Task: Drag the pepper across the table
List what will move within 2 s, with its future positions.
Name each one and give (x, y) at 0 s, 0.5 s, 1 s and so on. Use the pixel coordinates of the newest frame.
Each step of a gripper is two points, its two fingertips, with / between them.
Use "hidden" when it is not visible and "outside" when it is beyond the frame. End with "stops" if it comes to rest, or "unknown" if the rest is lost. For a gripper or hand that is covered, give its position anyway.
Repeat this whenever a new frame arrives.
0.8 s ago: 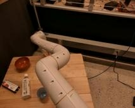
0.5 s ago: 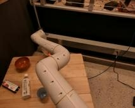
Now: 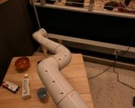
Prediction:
robot's right gripper: (45, 54)/(54, 48) (45, 54)/(55, 48) (49, 52)/(59, 46) (57, 50)/(67, 44) (57, 51)/(68, 45)

